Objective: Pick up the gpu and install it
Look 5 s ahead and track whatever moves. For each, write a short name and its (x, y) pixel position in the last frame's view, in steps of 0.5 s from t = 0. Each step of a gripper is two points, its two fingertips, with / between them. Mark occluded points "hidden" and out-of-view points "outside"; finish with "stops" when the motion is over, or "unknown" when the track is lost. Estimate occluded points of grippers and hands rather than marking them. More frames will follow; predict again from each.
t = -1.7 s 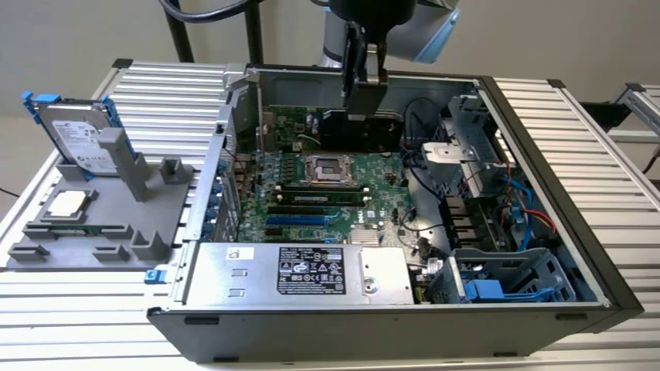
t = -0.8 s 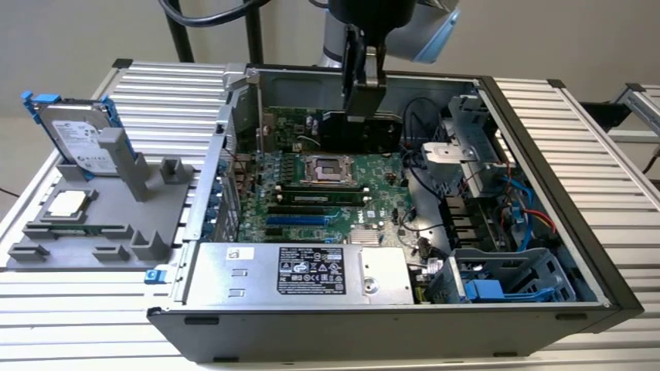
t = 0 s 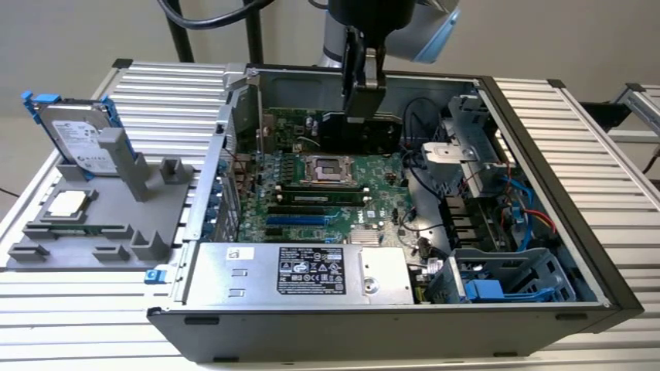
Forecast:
graphics card with black cooler: (331, 131) (331, 132) (331, 134) (330, 136) (330, 137) (330, 139) (330, 140) (330, 142) stops
gripper: (350, 125)/(351, 135) (350, 126)/(351, 135) (349, 127)/(351, 137) (349, 129)/(351, 138) (349, 131)/(350, 140) (349, 132)/(350, 142) (348, 134)/(350, 144) (348, 136)/(349, 145) (348, 137)/(349, 147) stops

